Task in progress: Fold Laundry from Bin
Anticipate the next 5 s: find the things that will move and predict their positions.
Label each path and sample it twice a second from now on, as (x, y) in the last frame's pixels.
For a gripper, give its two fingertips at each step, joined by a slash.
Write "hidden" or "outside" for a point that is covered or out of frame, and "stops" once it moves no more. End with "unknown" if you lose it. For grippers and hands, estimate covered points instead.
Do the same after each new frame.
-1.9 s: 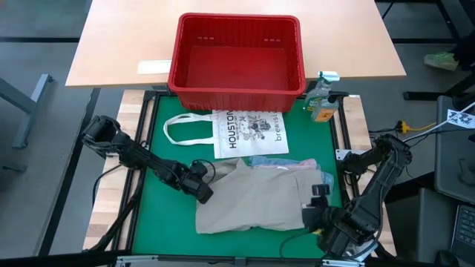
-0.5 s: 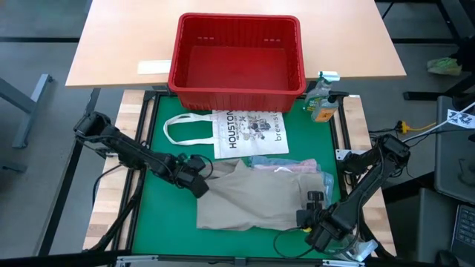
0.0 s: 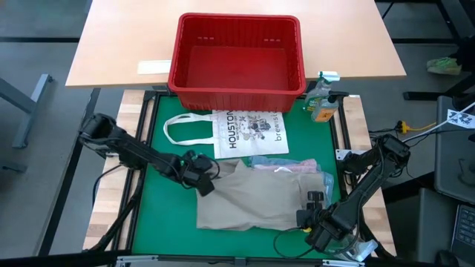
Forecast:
robot's left gripper: (208, 168)/(211, 174) (204, 166)/(205, 166) (200, 160)/(203, 163) (208, 170)/(211, 174) (220, 210)/(221, 215) (212, 223)/(212, 227) (208, 224)/(208, 225) (206, 224)/(206, 224) (214, 227)/(214, 227) (214, 227)/(214, 227) (207, 223)/(207, 223)
robot's right gripper: (308, 222)/(307, 214) (310, 224)/(309, 215) (310, 224)/(310, 215) (309, 225)/(308, 215) (307, 222)/(306, 213) (309, 218)/(309, 209) (313, 216)/(313, 208) (315, 219)/(315, 210) (313, 244)/(311, 235) (311, 232)/(310, 223) (316, 227)/(316, 219)

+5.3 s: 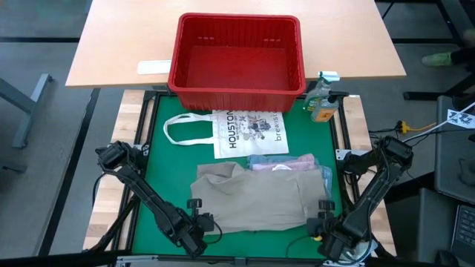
robot's left gripper: (205, 225)/(205, 226) (207, 219)/(208, 225) (217, 189)/(219, 196) (226, 173)/(227, 179) (225, 170)/(226, 176) (212, 160)/(214, 165) (208, 164)/(210, 169) (205, 172)/(208, 176) (209, 175)/(210, 177) (201, 172)/(201, 172) (201, 166)/(203, 170)
robot's right gripper: (319, 231)/(319, 222) (316, 237)/(315, 227) (303, 208)/(302, 199) (292, 187)/(291, 179) (293, 180)/(293, 172) stops

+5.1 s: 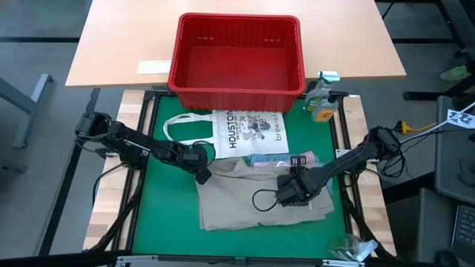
khaki shorts: (261, 195) (261, 195) (261, 195) (261, 195) (261, 195) (261, 195) (261, 195) (261, 195) (262, 195) (267, 194) (277, 193)
robot's left gripper: (201, 166)/(204, 169) (205, 162)/(208, 166) (195, 191)/(198, 195) (196, 194)/(199, 197) (196, 192)/(200, 196) (196, 190)/(202, 194) (198, 197)/(206, 201) (203, 196)/(208, 199) (205, 199)/(206, 199) (217, 194)/(217, 194) (245, 176)/(245, 176)
robot's right gripper: (294, 182)/(294, 174) (295, 174)/(295, 166) (283, 174)/(281, 166) (284, 178)/(281, 171) (284, 178)/(281, 171) (284, 178)/(281, 171) (284, 178)/(282, 170) (285, 178)/(283, 170) (289, 177)/(286, 169) (292, 171)/(292, 162) (295, 168)/(295, 159)

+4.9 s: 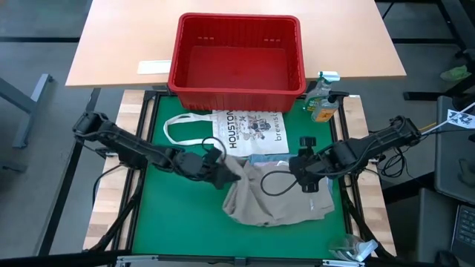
khaki shorts: (275, 193) (285, 192) (287, 192) (288, 190) (293, 189) stops
robot's left gripper: (239, 178)/(239, 178) (262, 176)/(262, 176) (263, 172)/(263, 172) (273, 172)/(273, 172) (300, 177)/(300, 177) (307, 184)/(307, 184) (305, 181)/(306, 181) (306, 179)/(308, 185) (309, 178)/(310, 186) (297, 173)/(298, 180) (268, 169)/(269, 174)
robot's right gripper: (295, 168)/(295, 159) (282, 190)/(281, 181) (276, 196)/(275, 187) (289, 179)/(289, 170) (294, 169)/(295, 159) (301, 166)/(301, 157) (301, 159)/(302, 150) (297, 163)/(298, 154) (298, 170)/(298, 161) (298, 170)/(298, 161) (295, 165)/(297, 156)

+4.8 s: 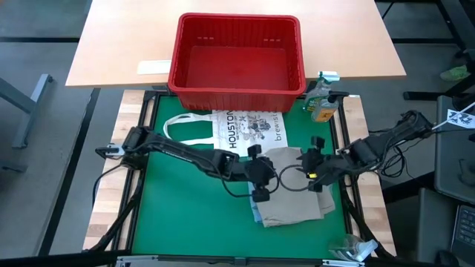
robot's left gripper: (277, 170)/(278, 175) (263, 169)/(263, 172) (265, 167)/(265, 169) (274, 196)/(274, 198) (276, 219)/(276, 221) (273, 216)/(273, 219) (278, 208)/(278, 210) (282, 175)/(283, 177) (259, 157)/(260, 158) (259, 159)/(259, 161) (248, 166)/(249, 168)
robot's right gripper: (296, 169)/(297, 160) (300, 164)/(303, 157) (300, 165)/(302, 157) (299, 192)/(298, 183) (303, 214)/(301, 205) (302, 212)/(301, 204) (306, 201)/(304, 192) (305, 175)/(305, 166) (307, 156)/(308, 148) (306, 157)/(307, 149) (316, 158)/(317, 150)

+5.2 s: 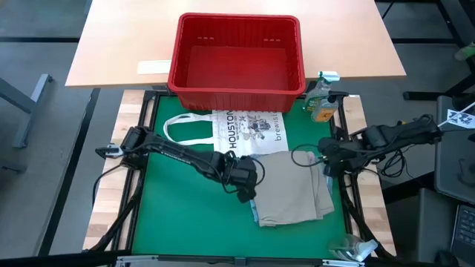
khaki shorts: (290, 188) (290, 188) (290, 188) (291, 188) (284, 187) (269, 184) (262, 185) (263, 186) (263, 187) (261, 193) (260, 195)
light blue folded garment: (289, 185) (289, 185) (289, 185) (289, 185) (283, 184) (268, 182) (259, 183) (258, 184) (258, 185) (257, 189) (256, 191)
robot's left gripper: (247, 174)/(248, 176) (244, 171)/(247, 176) (241, 177)/(248, 182) (247, 180)/(254, 185) (248, 181)/(249, 182) (227, 176)/(227, 176) (218, 179)/(219, 179) (219, 181)/(219, 181) (220, 183)/(220, 184) (219, 185)/(219, 185) (218, 187)/(218, 187)
robot's right gripper: (318, 158)/(319, 150) (319, 157)/(321, 150) (319, 157)/(320, 150) (318, 157)/(320, 150) (318, 158)/(320, 150) (315, 161)/(318, 154) (310, 178)/(313, 173) (305, 161)/(309, 156) (298, 158)/(303, 154) (285, 173)/(289, 168) (283, 181)/(286, 176)

